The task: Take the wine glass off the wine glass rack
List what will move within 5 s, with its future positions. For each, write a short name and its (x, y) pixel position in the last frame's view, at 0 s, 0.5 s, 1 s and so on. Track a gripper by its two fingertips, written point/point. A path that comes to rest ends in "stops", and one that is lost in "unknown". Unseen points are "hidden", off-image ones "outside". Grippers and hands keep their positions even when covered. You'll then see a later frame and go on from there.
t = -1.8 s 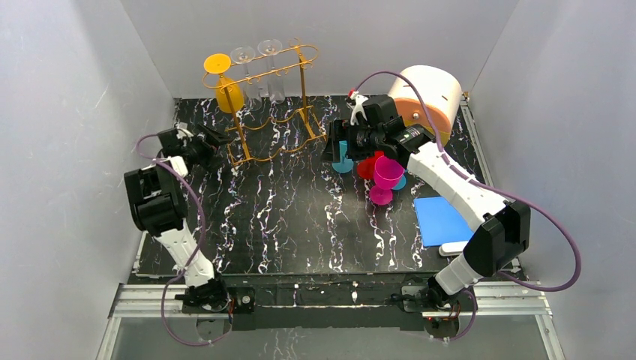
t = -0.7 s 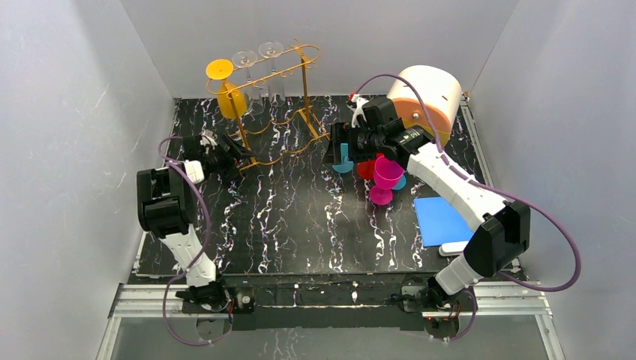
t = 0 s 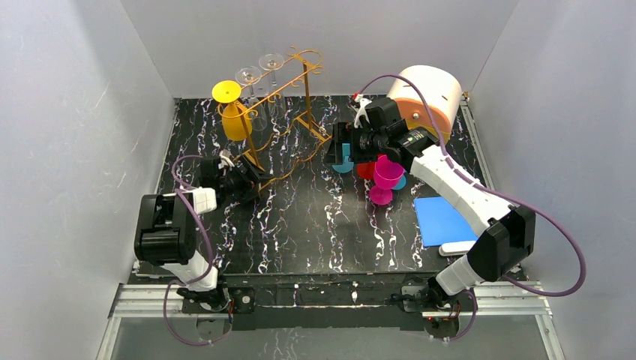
yellow plastic wine glass: (234, 113) (237, 117) (237, 117) (237, 117) (237, 117) (235, 115) (231, 112) (225, 110) (222, 102) (220, 106) (213, 140)
robot's left gripper: (263, 192)/(274, 177) (254, 193)/(270, 177) (194, 179)/(209, 156) (180, 100)/(190, 80) (203, 100)/(209, 88) (226, 104)/(230, 99) (224, 98)/(226, 96) (221, 91)/(222, 91) (219, 79)/(219, 79) (212, 80)/(212, 80) (190, 106)/(190, 106)
robot's right gripper: (324, 160)/(348, 158) (324, 159)/(348, 158) (326, 156)/(351, 155) (335, 146)/(361, 145) (334, 147)/(360, 146) (333, 148)/(359, 147) (332, 148)/(358, 148) (332, 148)/(358, 148) (332, 148)/(358, 148) (334, 147)/(360, 147) (338, 146)/(362, 147)

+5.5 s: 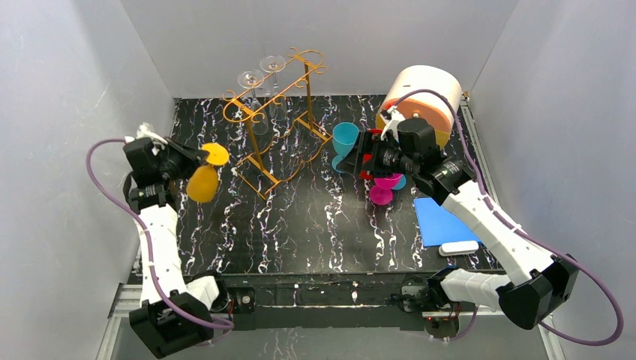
yellow plastic wine glass: (206, 175) (249, 198) (287, 204) (310, 202) (318, 200) (321, 199) (321, 196) (321, 195) (316, 196) (312, 196) (301, 193)
robot's left gripper: (208, 151)/(208, 151) (260, 179)/(260, 179) (305, 200)/(305, 200) (316, 190)/(316, 190) (318, 191)/(318, 191) (314, 196)/(318, 196) (320, 208)/(323, 208) (330, 207)/(330, 206) (325, 213)/(325, 213) (320, 228)/(320, 228) (304, 234)/(304, 234)
robot's right gripper: (338, 165)/(360, 166) (336, 184)/(356, 187) (334, 191)/(348, 193) (331, 198)/(336, 199) (328, 196)/(330, 197) (328, 194)/(328, 194) (329, 193)/(329, 193) (329, 193)/(329, 193) (329, 194)/(331, 193) (340, 180)/(348, 180) (355, 164)/(366, 166)

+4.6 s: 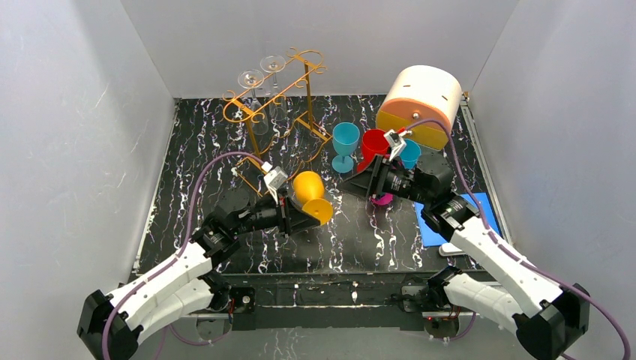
yellow plastic wine glass: (312, 196) (300, 193) (313, 205) (317, 212) (316, 216) (318, 216) (320, 215) (322, 214) (324, 214) (325, 209) (330, 205)
robot's left gripper: (321, 223)/(321, 223) (306, 233)/(306, 233) (308, 247)/(308, 247) (306, 252)/(306, 252) (302, 252)/(302, 252) (301, 252)/(301, 252) (301, 249)/(301, 249) (302, 250)/(302, 250) (303, 239)/(299, 257) (296, 223)/(297, 258) (277, 203)/(292, 233)
robot's right gripper: (338, 183)/(344, 183) (356, 166)/(364, 167) (328, 162)/(343, 156) (318, 180)/(326, 178) (321, 189)/(325, 188) (315, 201)/(318, 200) (320, 192)/(323, 192) (326, 196)/(326, 196) (325, 198)/(325, 198) (326, 191)/(326, 191) (331, 188)/(331, 188)

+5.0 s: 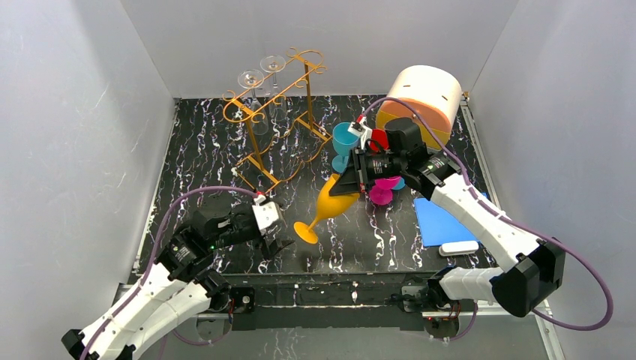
yellow plastic wine glass: (330, 205) (334, 197) (339, 190) (345, 184) (347, 178) (347, 174) stops
robot's left gripper: (285, 208)/(296, 239) (252, 194)/(278, 211) (236, 188)/(266, 190) (244, 198)/(273, 199) (244, 204)/(273, 203) (242, 199)/(271, 201) (235, 196)/(264, 197) (231, 197)/(260, 196) (231, 197)/(261, 195) (228, 199)/(258, 194) (215, 203)/(246, 195)
robot's right gripper: (330, 191)/(330, 191) (333, 182)/(333, 182) (339, 178)/(339, 178) (337, 176)/(337, 176) (337, 178)/(337, 178) (333, 172)/(333, 172) (338, 166)/(338, 166) (337, 166)/(337, 166) (336, 166)/(339, 164) (336, 168)/(340, 166) (335, 164)/(340, 160)

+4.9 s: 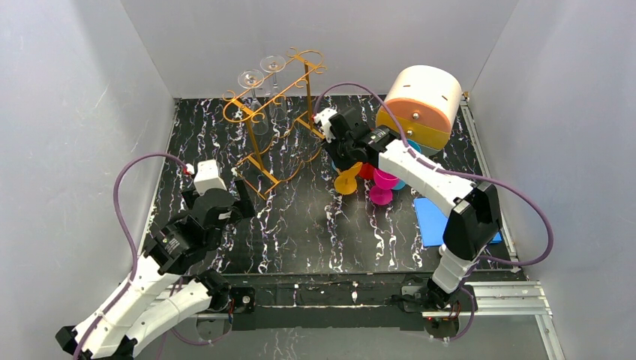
clear wine glass: (256, 103) (256, 103) (256, 103) (256, 103) (256, 103) (256, 103) (256, 103) (256, 102) (252, 98) (249, 94) (248, 93)
robot's left gripper: (217, 201)/(248, 195) (219, 202)/(250, 195) (208, 207)/(234, 192) (175, 152)/(201, 133) (191, 92)/(214, 77) (227, 74)/(241, 65) (240, 77)/(248, 72) (251, 79)/(255, 76) (250, 77)/(253, 76) (252, 72)/(252, 72) (253, 70)/(253, 70)
robot's right gripper: (336, 165)/(340, 161) (332, 163)/(338, 158) (332, 149)/(346, 142) (338, 139)/(355, 135) (341, 132)/(362, 129) (336, 134)/(357, 132) (334, 135)/(354, 134) (335, 135)/(355, 135) (334, 141)/(354, 140) stops

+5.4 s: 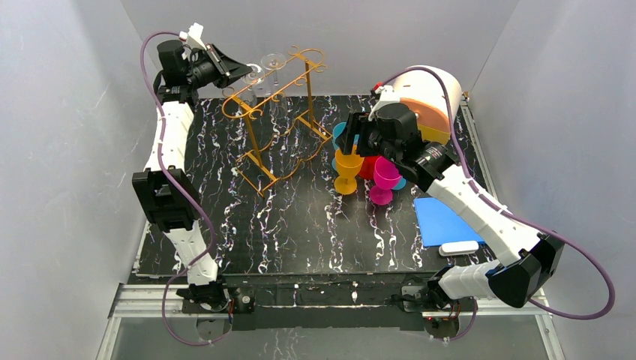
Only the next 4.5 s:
clear wine glass: (248, 91) (249, 87) (243, 81) (224, 84) (189, 94) (198, 137) (227, 159) (266, 169) (288, 168) (291, 162)
robot's left gripper: (251, 68)/(251, 68) (249, 61)/(249, 61) (243, 56)/(243, 56) (227, 59)/(227, 59) (192, 77)/(192, 77) (203, 126)/(203, 126) (253, 150)/(253, 150) (285, 162)/(285, 162) (294, 164)/(294, 164) (296, 161)/(296, 161)
robot's right gripper: (337, 139)/(359, 139) (337, 140)/(360, 140) (339, 140)/(361, 139) (339, 141)/(362, 141) (336, 142)/(359, 141) (333, 141)/(357, 137) (322, 147)/(344, 141) (300, 158)/(311, 153) (297, 166)/(301, 165) (297, 168)/(297, 168)

